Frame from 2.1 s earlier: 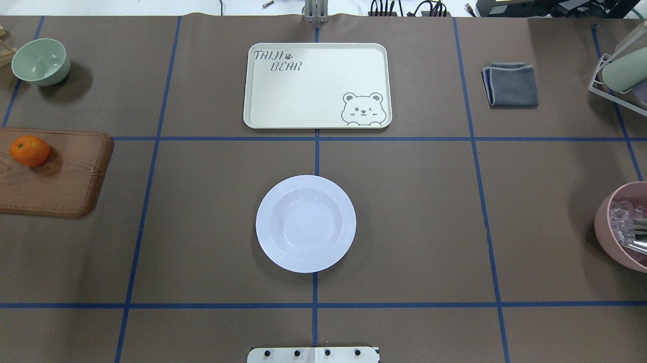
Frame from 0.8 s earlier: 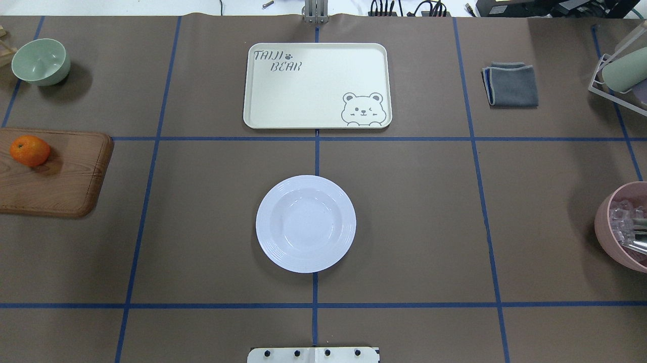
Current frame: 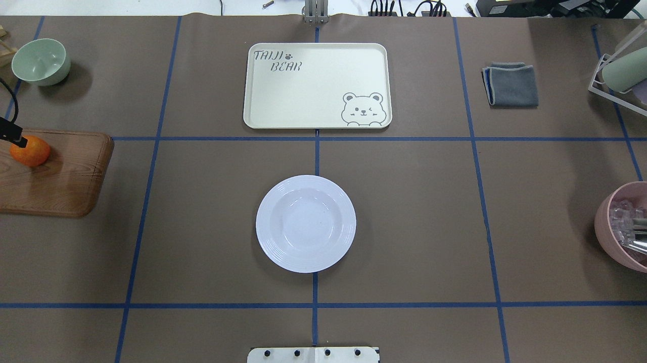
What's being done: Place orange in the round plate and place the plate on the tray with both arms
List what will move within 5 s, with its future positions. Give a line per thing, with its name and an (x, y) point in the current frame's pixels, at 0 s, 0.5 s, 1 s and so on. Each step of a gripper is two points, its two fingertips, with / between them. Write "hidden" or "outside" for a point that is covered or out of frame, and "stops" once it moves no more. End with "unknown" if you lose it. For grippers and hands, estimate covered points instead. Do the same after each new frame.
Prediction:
orange: (30, 150) (30, 150) (31, 151) (38, 145) (74, 133) (162, 140) (272, 202) (294, 219) (304, 218) stops
robot's left gripper: outside/(21, 143) outside/(37, 144) (11, 149)/(47, 151) (19, 154)/(50, 156) (53, 127)/(82, 128) (177, 154)/(207, 147) (261, 211)/(292, 203) (281, 228)/(311, 220) (292, 224)/(321, 217) (290, 224)/(319, 217) (280, 221)/(317, 212)

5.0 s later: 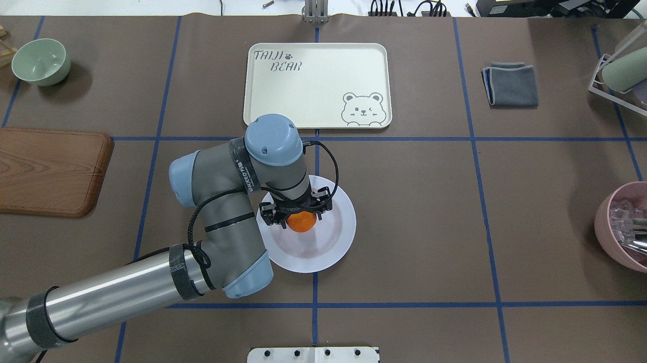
orange: (301, 217) (301, 217) (301, 217) (301, 217) (301, 217) (301, 217) (301, 217) (298, 216) (289, 213) (277, 201) (270, 172)
white round plate: (305, 223) (305, 223) (305, 223) (305, 223) (305, 223) (305, 223) (305, 223) (302, 222) (292, 219) (283, 210) (278, 185)
robot's left gripper: (280, 221)/(317, 212) (259, 189)/(301, 180) (181, 123)/(226, 116) (113, 83)/(156, 79) (94, 74)/(138, 69) (85, 70)/(129, 65) (83, 72)/(127, 67) (82, 75)/(126, 70) stops
robot's right gripper: outside (642, 132)/outside (510, 134)/(543, 143) (392, 160)/(421, 177) (354, 182)/(379, 200) (339, 208)/(362, 224) (324, 215)/(348, 231) (317, 215)/(341, 230) (312, 213)/(335, 229) (308, 213)/(313, 216) (306, 180)/(309, 183)

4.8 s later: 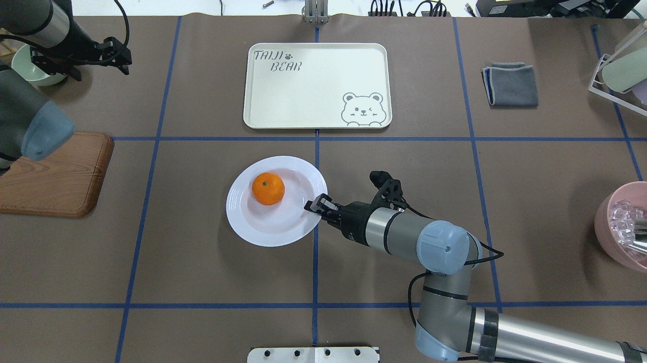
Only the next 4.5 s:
orange: (268, 189) (277, 141) (305, 76) stops
white round plate: (277, 201) (284, 154) (309, 85) stops
robot's left gripper: (80, 75)/(124, 70) (75, 79)/(119, 74) (71, 84)/(116, 78) (69, 86)/(113, 81) (68, 87)/(112, 81) (51, 83)/(96, 79) outside outside outside outside
robot's right gripper: (304, 198)/(306, 200) (320, 138)/(323, 141) (332, 96)/(334, 99) (334, 91)/(336, 95) (372, 93)/(395, 104) (484, 103)/(524, 107) (638, 124)/outside outside outside outside

